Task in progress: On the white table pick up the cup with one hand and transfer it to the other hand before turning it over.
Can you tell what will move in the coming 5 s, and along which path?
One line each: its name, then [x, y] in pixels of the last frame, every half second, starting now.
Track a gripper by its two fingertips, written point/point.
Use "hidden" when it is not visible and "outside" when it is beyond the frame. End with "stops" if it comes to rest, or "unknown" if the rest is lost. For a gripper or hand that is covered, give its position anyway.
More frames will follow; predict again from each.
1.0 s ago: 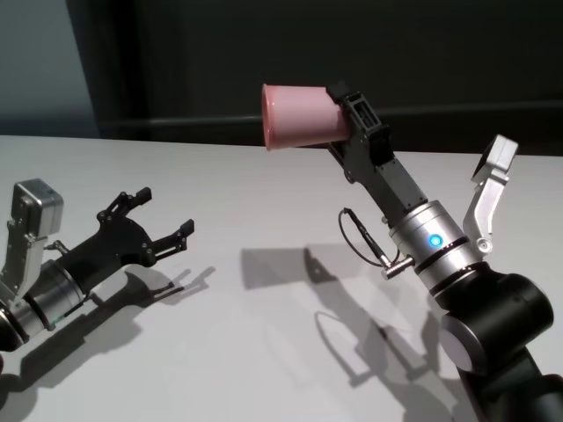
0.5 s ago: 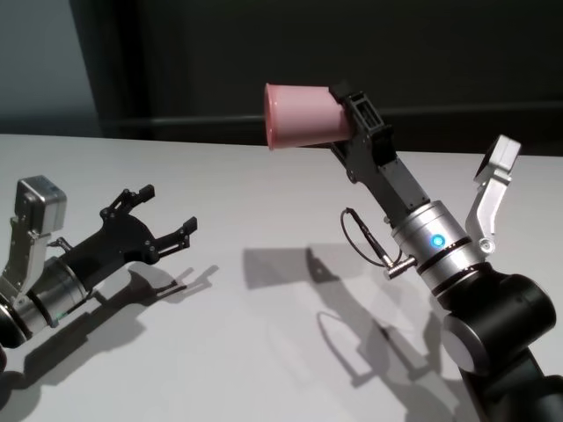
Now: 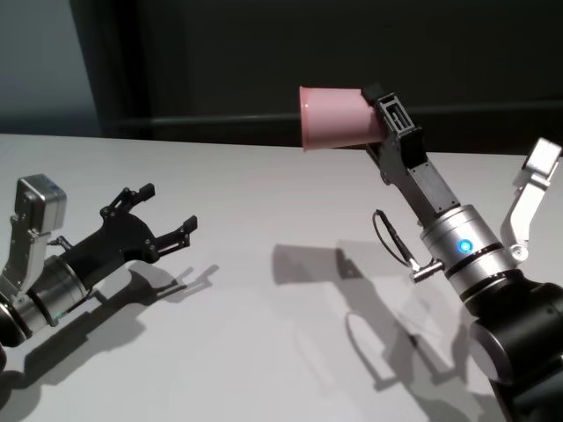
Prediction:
pink plastic cup: [341, 118] [362, 109] [358, 108] [338, 118] [320, 149] [308, 181] [319, 211] [322, 229] [324, 239] [328, 251] [330, 258]
robot's right gripper: [356, 67]/[347, 101] [382, 57]/[380, 90] [369, 50]/[381, 80] [319, 66]/[348, 85] [280, 105]/[316, 113] [270, 142]/[307, 144] [275, 176]/[312, 174] [279, 196]/[314, 192] [280, 208]/[315, 202] [281, 219]/[316, 213] [283, 227]/[317, 221]

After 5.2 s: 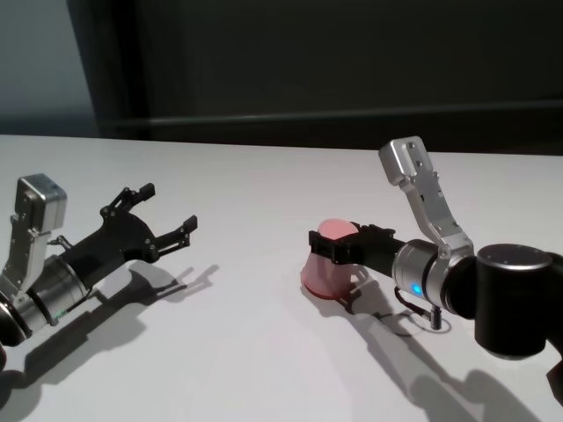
robot's right gripper: [283, 228]/[317, 223] [281, 229]/[319, 223] [278, 230]/[323, 222] [279, 217]/[327, 210] [285, 176]/[334, 170] [315, 148]/[365, 144] [366, 162]/[414, 163] [386, 188]/[431, 192] stops

